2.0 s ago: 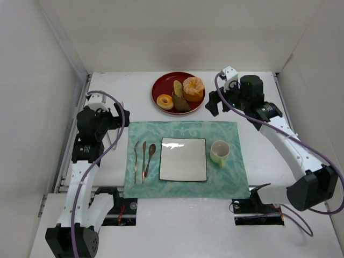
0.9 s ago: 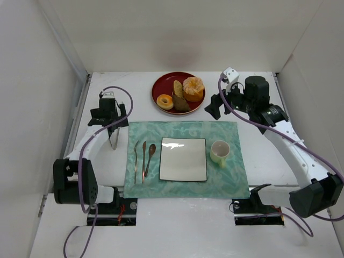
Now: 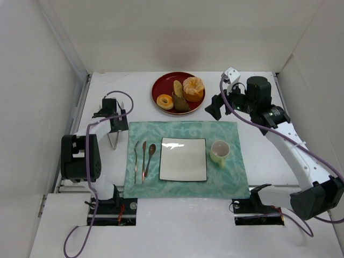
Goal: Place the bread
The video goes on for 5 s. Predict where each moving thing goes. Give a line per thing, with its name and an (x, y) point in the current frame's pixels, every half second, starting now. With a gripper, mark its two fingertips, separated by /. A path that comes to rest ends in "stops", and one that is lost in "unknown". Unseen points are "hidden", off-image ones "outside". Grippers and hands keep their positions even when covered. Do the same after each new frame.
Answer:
metal tongs: (113, 125) (113, 125) (115, 124) (115, 119) (116, 103) (145, 96) (167, 100) (167, 102) (164, 102) (154, 101) (150, 102)
robot's left gripper: (104, 131)/(123, 129) (105, 133)/(123, 130) (109, 131)/(123, 129) (113, 130)/(121, 129) (115, 110)/(124, 109) (144, 95)/(153, 96) (161, 103)/(169, 105) (160, 106)/(169, 107) (158, 107)/(167, 109) (145, 103)/(154, 105) (144, 107)/(152, 108)

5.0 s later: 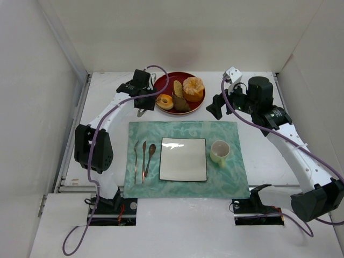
metal tongs: (150, 102) (151, 102) (153, 101) (153, 101) (153, 102) (150, 102) (150, 102) (150, 102) (144, 88) (158, 124) (167, 150)
ring-shaped bread: (165, 102) (165, 102) (166, 101) (166, 101) (165, 101) (165, 101) (166, 102) (165, 102) (162, 84) (181, 117) (189, 149)
robot's left gripper: (144, 107)/(152, 108) (145, 106)/(153, 108) (147, 104)/(155, 105) (148, 103)/(156, 104) (148, 105)/(156, 107) (146, 105)/(153, 106) (148, 105)/(153, 106) (148, 105)/(152, 105) (142, 92)/(147, 93) (155, 129)/(159, 130) (165, 154)/(169, 156)

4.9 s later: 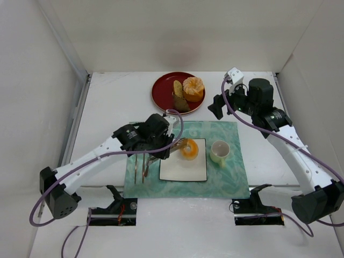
metal tongs: (167, 150) (167, 154) (168, 156) (164, 151) (133, 109) (109, 112) (106, 110) (113, 115) (117, 119) stops
robot's left gripper: (165, 154)/(169, 156) (165, 157)/(169, 159) (161, 157)/(170, 161) (158, 152)/(167, 156) (128, 118)/(138, 118) (106, 113)/(115, 113) (103, 115)/(111, 114) (110, 122)/(118, 121) (110, 126)/(122, 124) (109, 127)/(124, 125) (104, 101)/(124, 98)

